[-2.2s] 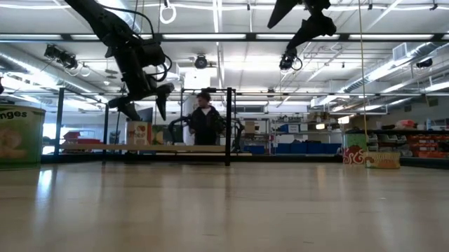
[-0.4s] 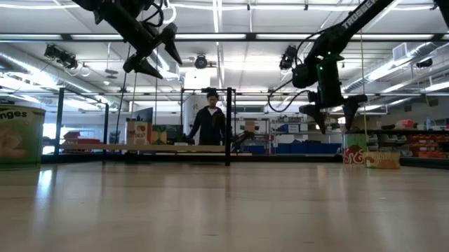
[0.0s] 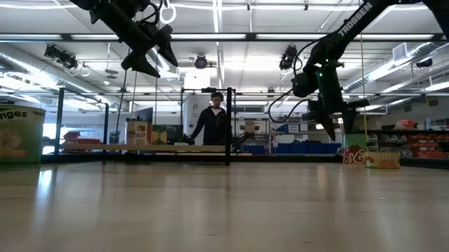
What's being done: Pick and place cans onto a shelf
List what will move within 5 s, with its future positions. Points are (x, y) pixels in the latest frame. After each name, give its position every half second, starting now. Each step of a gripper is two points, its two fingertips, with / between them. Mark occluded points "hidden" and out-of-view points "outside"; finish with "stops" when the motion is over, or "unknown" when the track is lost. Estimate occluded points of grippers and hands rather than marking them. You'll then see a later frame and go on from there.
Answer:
green and red can: (354, 149) (353, 149) (342, 136) (266, 70) (185, 29) (185, 96) (184, 118) (190, 127) (189, 128) stops
robot's left gripper: (161, 77)/(178, 66) (160, 74)/(177, 64) (152, 67)/(170, 55) (139, 72)/(157, 62) (132, 54)/(142, 36) (114, 36)/(116, 9) (113, 42)/(121, 18) (116, 38)/(125, 14) (125, 25)/outside outside outside
robot's right gripper: (334, 142)/(348, 139) (342, 141)/(342, 141) (333, 125)/(333, 125) (273, 44)/(273, 44) (194, 14)/(194, 14) (189, 83)/(189, 83) (186, 108)/(187, 108) (191, 115)/(192, 114) (180, 109)/(183, 108) (193, 47)/(197, 48) outside

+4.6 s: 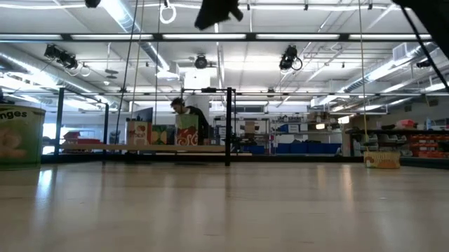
large pineapple-label can: hidden hidden hidden hidden hidden hidden (255, 39) (187, 46) (180, 37) (184, 88) (185, 115)
robot's left gripper: outside outside outside outside outside outside (124, 12)/outside (101, 25)/(101, 4) (123, 27)/(132, 12) (135, 32)/(147, 18) (142, 41)/(154, 28)
robot's right gripper: (195, 26)/(199, 29) outside outside outside outside outside (277, 3)/(277, 4) (196, 29)/(197, 29) (189, 26)/(189, 27) (188, 78)/(188, 78) (194, 111)/(194, 110)

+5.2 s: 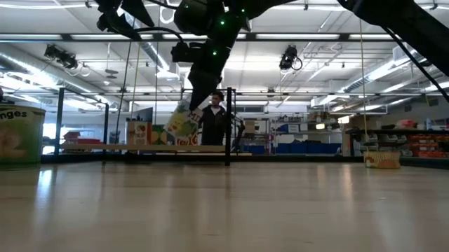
robot's left gripper: (142, 41)/(154, 28) (142, 41)/(154, 28) (143, 40)/(156, 25) (151, 32)/(162, 15) (147, 38)/(154, 20) (185, 57)/(187, 43) (184, 110)/(183, 105) (185, 114)/(183, 109) (188, 109)/(194, 100) (196, 117)/(196, 117) (189, 123)/(189, 123)
robot's right gripper: (191, 110)/(191, 109) (187, 107)/(189, 105) (183, 98)/(188, 100) (176, 105)/(183, 107) (205, 47)/(211, 50) outside (255, 6)/(260, 10) (254, 22)/(260, 26) (254, 22)/(260, 26) (251, 19)/(257, 23) (250, 18)/(256, 23)

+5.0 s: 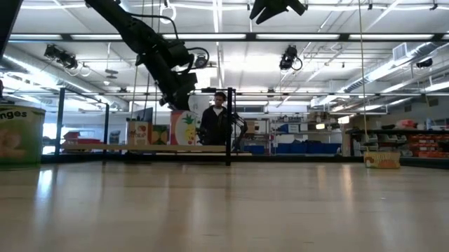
large pineapple-label can: (185, 127) (185, 127) (185, 127) (176, 127) (171, 128) (170, 128) (170, 128) (170, 128) (170, 128) (175, 128) (175, 128)
robot's left gripper: (189, 123)/(189, 123) (185, 96)/(185, 96) (184, 109)/(184, 109) (171, 115)/(171, 115) (175, 112)/(175, 112) (179, 114)/(179, 114) (181, 122)/(181, 122) (185, 113)/(185, 112) (165, 105)/(166, 104) (169, 119)/(171, 118) (171, 117)/(173, 116)
robot's right gripper: (250, 18)/(256, 23) (251, 19)/(257, 23) (248, 12)/(254, 17) (247, 10)/(253, 15) (247, 21)/(253, 26) (227, 34)/(233, 40) (224, 21)/(230, 27) (222, 16)/(227, 23) (222, 15)/(228, 22) (217, 4)/(223, 13) (217, 1)/(222, 10)

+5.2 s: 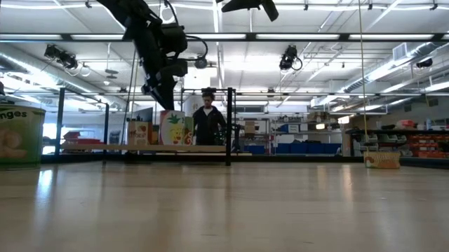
robot's left gripper: (171, 113)/(172, 112) (135, 104)/(137, 103) (136, 119)/(136, 119) (139, 126)/(139, 126) (137, 126)/(137, 126) (142, 126)/(142, 126) (139, 126)/(139, 126) (150, 108)/(150, 108) (154, 112)/(154, 112) (158, 116)/(159, 116) (156, 66)/(156, 66)
robot's right gripper: (217, 2)/(222, 10) (216, 1)/(222, 10) (217, 4)/(222, 13) (217, 5)/(222, 13) (217, 5)/(222, 13) (216, 2)/(221, 11) (216, 0)/(221, 9) outside/(220, 8) (216, 1)/(221, 9) (217, 1)/(222, 10) (287, 57)/(296, 61)

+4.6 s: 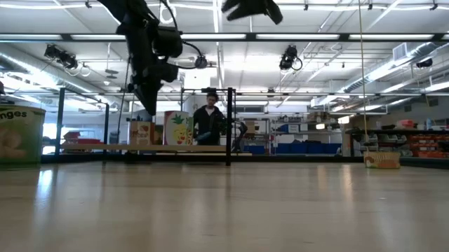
short yellow tuna can: (382, 160) (382, 160) (382, 160) (374, 151) (363, 140) (298, 118) (219, 94) (202, 110) (203, 130) (205, 137) (206, 139)
robot's left gripper: (153, 116)/(153, 115) (158, 54)/(158, 54) (153, 18)/(153, 18) outside outside outside outside outside outside stops
robot's right gripper: (222, 10)/(227, 18) (301, 71)/(314, 72) (347, 144)/(385, 142) (372, 164)/(383, 162) (370, 157)/(370, 157) (275, 52)/(276, 52) (204, 68)/(204, 68) (196, 105)/(196, 105) (202, 132)/(202, 132) (204, 136)/(206, 134) (211, 81)/(213, 80)

